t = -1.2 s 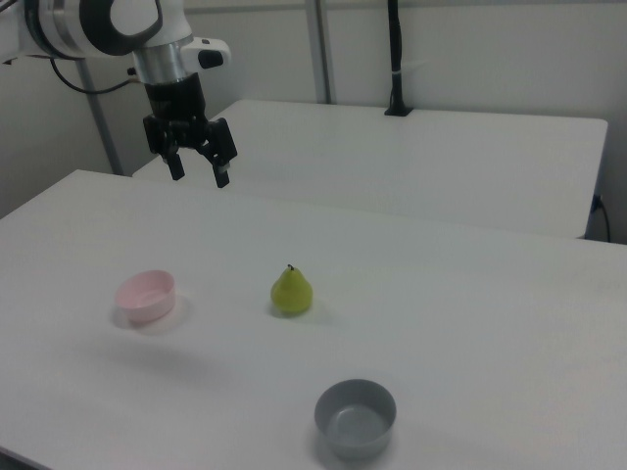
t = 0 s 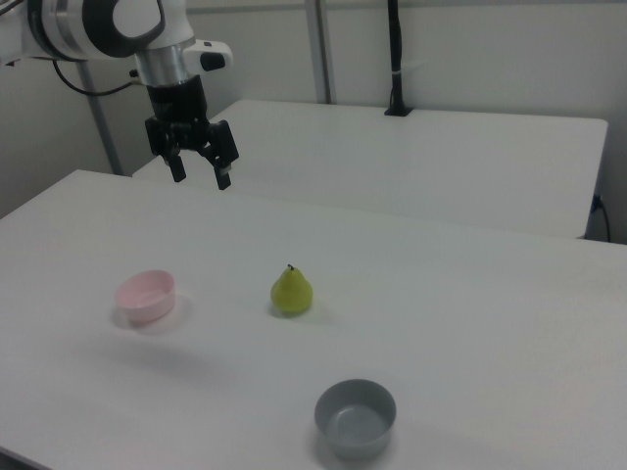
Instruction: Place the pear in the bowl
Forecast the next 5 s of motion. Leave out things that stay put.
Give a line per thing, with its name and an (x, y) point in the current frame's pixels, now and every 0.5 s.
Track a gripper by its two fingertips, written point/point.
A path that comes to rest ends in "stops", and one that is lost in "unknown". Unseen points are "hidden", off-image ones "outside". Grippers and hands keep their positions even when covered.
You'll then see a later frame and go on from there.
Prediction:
green pear: (292, 292) (292, 292) (292, 292) (292, 292) (292, 291) (293, 290) (293, 285) (291, 273) (289, 262) (278, 227) (249, 192)
gripper: (225, 187)/(184, 181) (248, 187)/(208, 181) (280, 207)/(241, 201) (298, 253)/(260, 248) (308, 282)/(271, 278) (313, 295)/(275, 292) (314, 292)/(277, 289) (313, 293)/(279, 291) (310, 284)/(276, 282) (300, 233)/(265, 232) (282, 195)/(246, 193)

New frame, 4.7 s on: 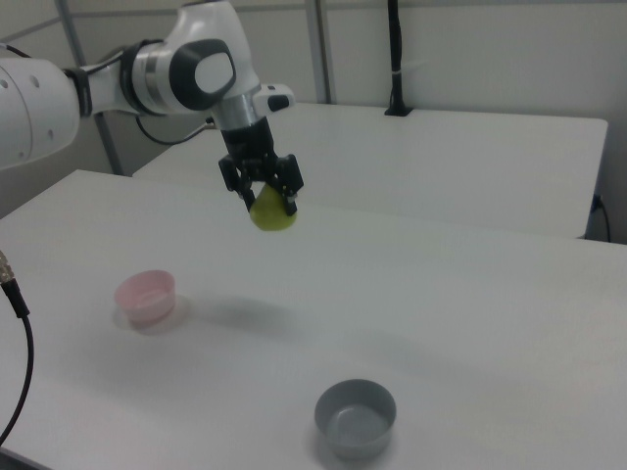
green pear: (272, 208) (234, 182) (162, 180) (112, 191) (111, 217) (127, 249) (141, 277) (145, 287) stops
gripper: (293, 216)/(257, 214) (265, 187)/(229, 185) (177, 181)/(140, 179) (125, 194)/(87, 194) (133, 233)/(96, 234) (151, 270)/(116, 270) (160, 281)/(126, 281) (163, 288)/(130, 288) (165, 286)/(128, 286) (165, 261)/(128, 261) (151, 202)/(114, 204)

